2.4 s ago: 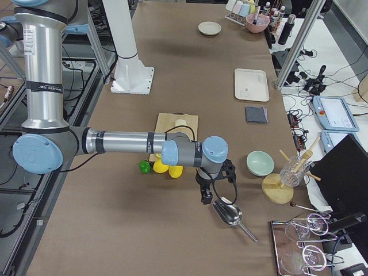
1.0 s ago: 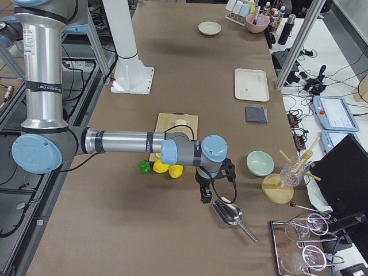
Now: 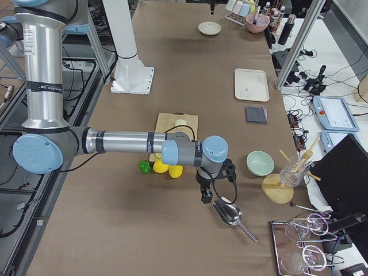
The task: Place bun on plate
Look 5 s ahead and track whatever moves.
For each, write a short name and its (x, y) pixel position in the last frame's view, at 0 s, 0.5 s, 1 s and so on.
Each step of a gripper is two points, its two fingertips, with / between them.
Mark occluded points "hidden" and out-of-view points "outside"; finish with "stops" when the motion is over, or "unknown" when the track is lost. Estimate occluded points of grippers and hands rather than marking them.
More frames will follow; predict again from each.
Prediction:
round cream plate: (209, 28) (209, 28) (209, 28) (209, 28) (209, 28) (210, 29) (211, 34) (208, 52) (202, 67) (194, 80) (193, 82)
left gripper: (207, 204)/(205, 201) (207, 203)/(206, 200) (208, 203)/(206, 200) (208, 201)/(207, 199) (209, 200)/(207, 197) (210, 196)/(208, 193) (210, 184)/(208, 181) (204, 153)/(204, 149) (197, 135)/(197, 131) (188, 131)/(188, 126) (185, 130)/(185, 125)
right gripper: (212, 15)/(212, 13) (213, 19)/(213, 17) (213, 23)/(213, 20) (213, 24)/(213, 22) (211, 24)/(211, 22) (211, 24)/(211, 22) (210, 27)/(210, 26) (206, 45)/(206, 43) (200, 60)/(200, 58) (192, 71)/(192, 70) (190, 73)/(190, 72)

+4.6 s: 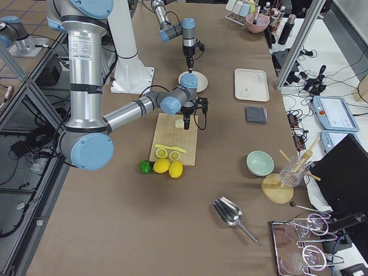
small white bun: (181, 124) (181, 124) (182, 121) (186, 111) (190, 102) (193, 91) (196, 79) (194, 80) stops
left gripper: (186, 130)/(187, 125) (185, 130)/(185, 125) (185, 126)/(185, 121) (188, 116)/(189, 111) (192, 105)/(192, 101) (195, 94)/(195, 90) (198, 81)/(198, 78) (196, 82)/(196, 78) (194, 84)/(195, 80) (195, 87)/(196, 82) (201, 93)/(202, 89)
right gripper: (190, 73)/(190, 71) (190, 73)/(190, 72) (191, 71)/(191, 69) (194, 63)/(194, 61) (197, 55)/(197, 52) (199, 44)/(199, 42) (201, 31)/(201, 29) (201, 28)/(201, 26) (201, 27)/(201, 25) (201, 26)/(201, 23) (200, 20)/(200, 18)

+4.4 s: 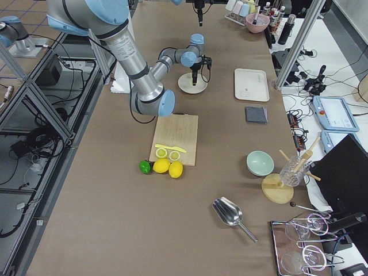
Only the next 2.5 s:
left gripper: (194, 86)/(195, 81) (200, 92)/(202, 88) (206, 99)/(208, 96) (211, 113)/(213, 110) (211, 152)/(211, 150) (211, 192)/(208, 189)
right gripper: (201, 26)/(201, 24) (200, 21)/(200, 18) (200, 15)/(200, 13) (200, 10)/(200, 8) outside outside

